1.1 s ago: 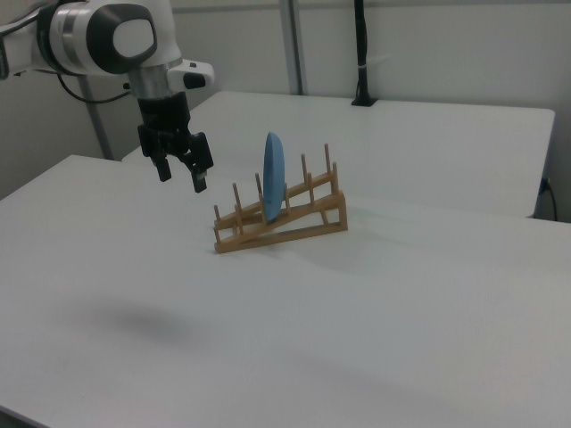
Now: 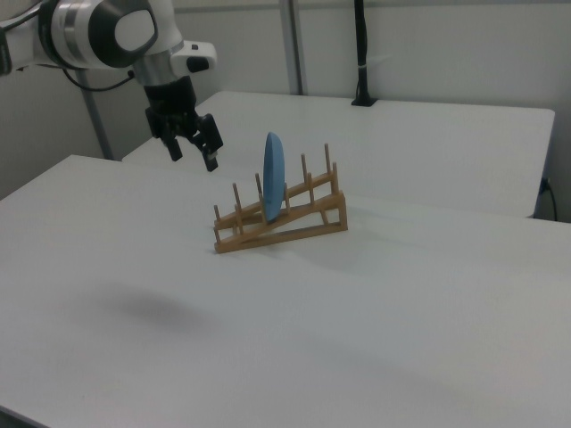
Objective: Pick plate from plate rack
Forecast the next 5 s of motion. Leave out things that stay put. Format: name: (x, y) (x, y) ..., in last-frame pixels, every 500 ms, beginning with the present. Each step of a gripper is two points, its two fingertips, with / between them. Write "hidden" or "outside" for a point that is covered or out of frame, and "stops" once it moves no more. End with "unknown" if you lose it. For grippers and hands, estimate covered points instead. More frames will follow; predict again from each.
blue plate: (274, 177) (274, 177) (274, 177) (274, 177) (275, 173) (279, 151) (275, 138) (234, 164) (194, 194) (155, 250) (149, 279)
gripper: (212, 170)/(179, 160) (246, 154)/(219, 150) (269, 160)/(254, 157) (279, 164)/(265, 162) (284, 166)/(276, 165) (286, 161)/(285, 161) (294, 124)/(292, 124) (267, 142)/(265, 141) (221, 192)/(219, 192) (197, 241)/(194, 241) (195, 289)/(192, 289)

